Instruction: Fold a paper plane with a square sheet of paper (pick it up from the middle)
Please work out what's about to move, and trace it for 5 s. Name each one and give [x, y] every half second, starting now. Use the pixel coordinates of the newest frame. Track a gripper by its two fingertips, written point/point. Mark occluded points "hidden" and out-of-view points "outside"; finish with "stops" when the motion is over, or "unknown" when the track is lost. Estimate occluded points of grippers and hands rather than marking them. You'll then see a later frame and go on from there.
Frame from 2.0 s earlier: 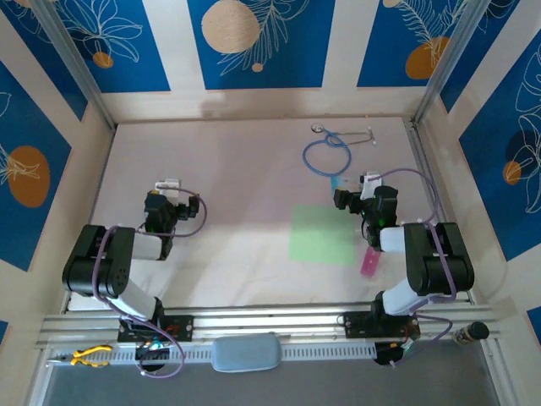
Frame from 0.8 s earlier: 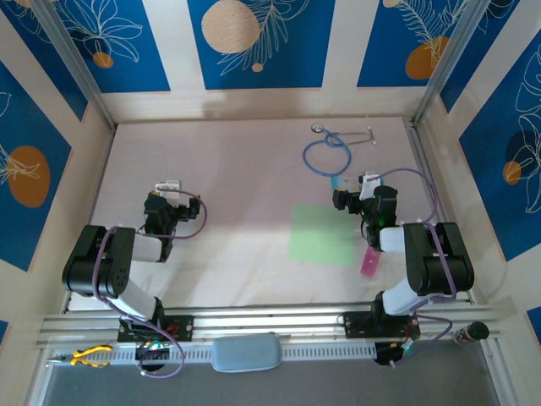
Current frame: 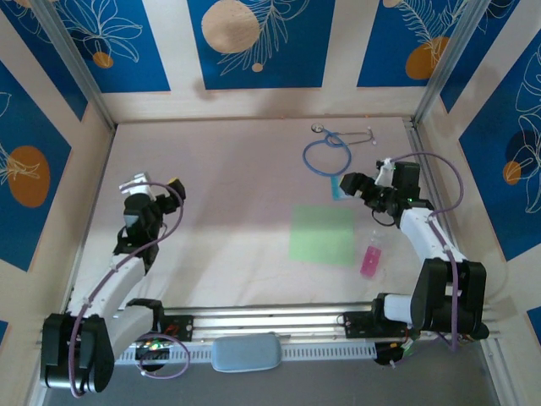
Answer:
green square sheet of paper: [323, 234] [323, 234] [323, 234] [298, 233] [267, 232] [255, 231] stops
robot's left gripper: [145, 191]/[173, 181] [179, 205]/[199, 196] [187, 206]/[206, 199] [189, 207]/[208, 200] [191, 213]/[210, 205] [200, 218]/[221, 211] [212, 219]/[234, 217] [243, 218]/[262, 221] [241, 227]/[262, 229] stops
robot's right gripper: [342, 183]/[360, 194] [320, 219]/[339, 229] [313, 230]/[332, 238] [290, 228]/[309, 237] [260, 226]/[278, 236] [247, 222]/[263, 234] [272, 207]/[288, 220] [308, 204]/[323, 219] [304, 210]/[322, 225] [295, 213]/[315, 226] [304, 206]/[325, 220]

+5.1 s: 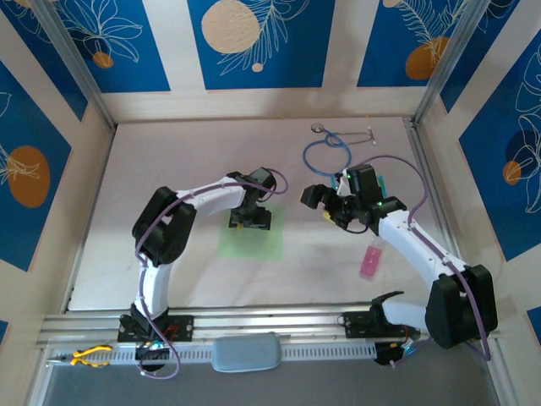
green square sheet of paper: [251, 231] [251, 231] [251, 231] [251, 231] [251, 231] [251, 231] [252, 230] [254, 228] [266, 225] [272, 221] [275, 224]
robot's left gripper: [241, 227]/[263, 229] [242, 227]/[263, 229] [242, 227]/[263, 229] [241, 224]/[263, 226] [240, 228]/[262, 229] [240, 228]/[262, 229] [245, 227]/[259, 228] [249, 225]/[258, 226] [260, 218]/[267, 218] [265, 216]/[271, 213] [267, 219]/[272, 216]
robot's right gripper: [303, 200]/[324, 214] [302, 200]/[324, 212] [301, 202]/[323, 215] [300, 206]/[322, 218] [300, 207]/[322, 220] [300, 207]/[322, 220] [300, 207]/[321, 220] [300, 208]/[322, 222] [301, 207]/[323, 221] [300, 204]/[321, 218] [290, 204]/[310, 216]

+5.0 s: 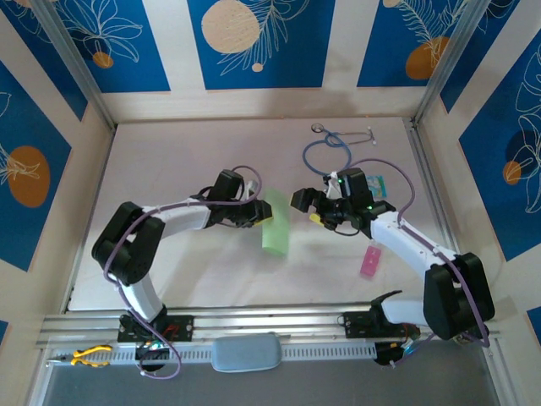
green square sheet of paper: [276, 224] [273, 228] [269, 230] [265, 229] stops
robot's left gripper: [267, 218]/[272, 215] [262, 223]/[269, 220] [254, 227]/[265, 224] [248, 225]/[259, 222] [246, 226]/[257, 224] stops
robot's right gripper: [291, 204]/[311, 216] [289, 206]/[309, 214] [283, 214]/[302, 222] [281, 218]/[296, 225] [280, 219]/[291, 225] [281, 218]/[292, 224] [282, 218]/[294, 225] stops

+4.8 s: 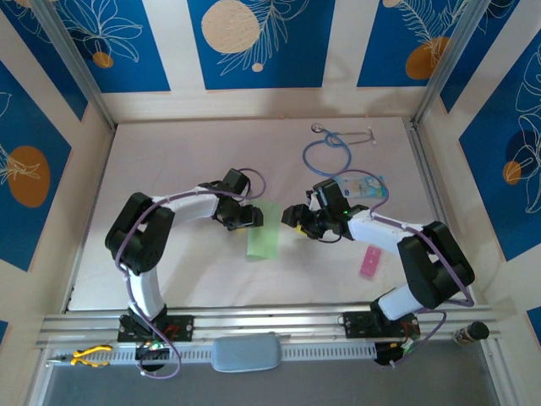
robot's left gripper: [245, 228]/[259, 226] [245, 228]/[260, 226] [245, 228]/[260, 227] [245, 228]/[260, 227] [245, 228]/[260, 227] [245, 228]/[260, 227] [245, 228]/[260, 227] [244, 220]/[259, 218] [265, 217]/[266, 217] [261, 229]/[261, 229] [260, 228]/[260, 228]
robot's right gripper: [283, 221]/[296, 228] [284, 221]/[296, 228] [284, 222]/[296, 229] [285, 223]/[292, 227] [276, 225]/[276, 225] [271, 230]/[271, 230] [272, 231]/[272, 231] [277, 227]/[277, 227] stops

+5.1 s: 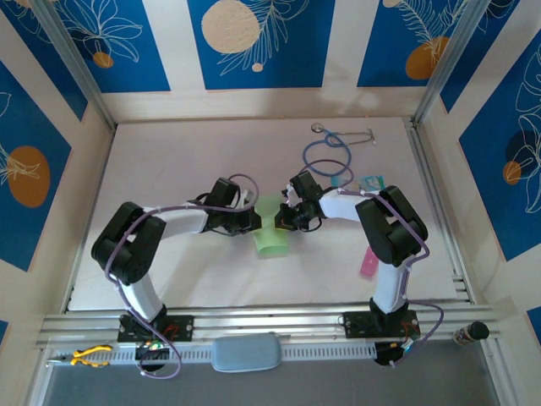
robot's left gripper: [260, 227]/[261, 226] [259, 239]/[260, 239] [259, 237]/[259, 237] [260, 245]/[260, 245] [257, 246]/[257, 245] [265, 247]/[265, 247] [259, 256]/[259, 256] [260, 223]/[260, 223] [261, 222]/[262, 222] [260, 223]/[260, 223] [260, 216]/[260, 215]

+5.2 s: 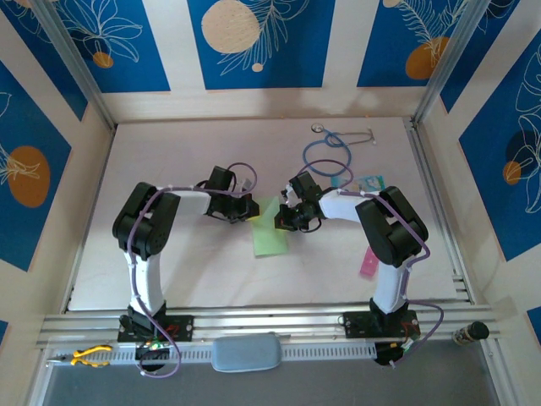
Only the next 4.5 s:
green square sheet of paper: [270, 227] [270, 227] [270, 228] [270, 228] [270, 228] [268, 232] [268, 238] stops
robot's left gripper: [259, 215]/[260, 215] [258, 205]/[258, 205] [255, 207]/[256, 207] [252, 204]/[252, 203] [249, 200]/[249, 200] [244, 191]/[245, 190] [259, 208]/[260, 208] [260, 215]/[261, 215] [261, 217]/[263, 217] [261, 221]/[262, 220]
robot's right gripper: [277, 228]/[277, 228] [277, 228]/[277, 228] [277, 228]/[277, 228] [277, 228]/[277, 228] [277, 228]/[277, 228] [277, 230]/[277, 230] [276, 236]/[279, 237] [287, 241]/[293, 243] [288, 247]/[294, 250] [289, 251]/[296, 255]

